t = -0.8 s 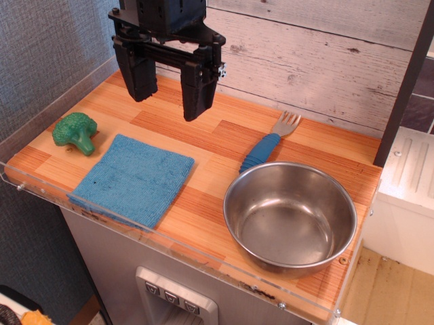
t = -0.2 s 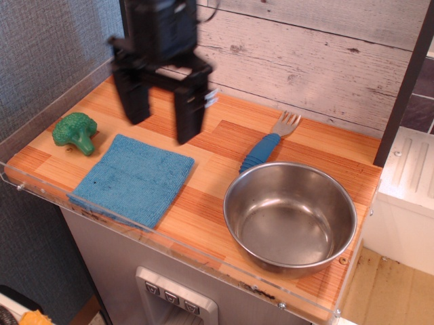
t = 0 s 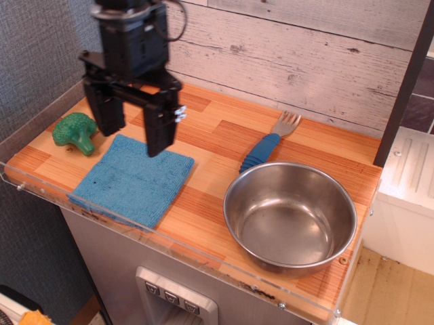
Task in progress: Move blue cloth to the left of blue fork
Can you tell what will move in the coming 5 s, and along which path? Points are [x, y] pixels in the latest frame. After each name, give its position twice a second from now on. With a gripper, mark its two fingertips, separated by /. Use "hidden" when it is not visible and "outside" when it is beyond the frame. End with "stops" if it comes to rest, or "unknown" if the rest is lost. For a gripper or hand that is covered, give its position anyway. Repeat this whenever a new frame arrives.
blue cloth: [133, 181] [133, 181] [133, 181] [133, 181] [139, 174] [146, 165] [153, 156] [182, 122] [195, 113] [208, 115] [212, 113]
black robot gripper: [112, 131]/[159, 152] [80, 140]/[128, 161] [85, 155]/[128, 176] [99, 171]/[139, 191] [110, 169]/[148, 188] [120, 162]/[157, 180] [130, 155]/[165, 173] [158, 124]/[192, 138] [172, 114]/[205, 128] [181, 101]/[215, 114] [174, 80]/[213, 93]

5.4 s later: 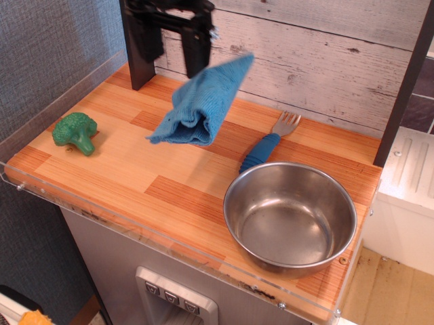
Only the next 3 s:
blue cloth: [203, 104] [191, 88] [204, 89] [206, 86] [199, 80] [193, 77] [198, 80]
black robot gripper: [152, 59]/[196, 74] [138, 44]/[181, 58] [150, 46]/[192, 61] [154, 44]/[194, 58] [152, 40]/[190, 53] [149, 37]/[187, 49] [149, 37]/[187, 49]

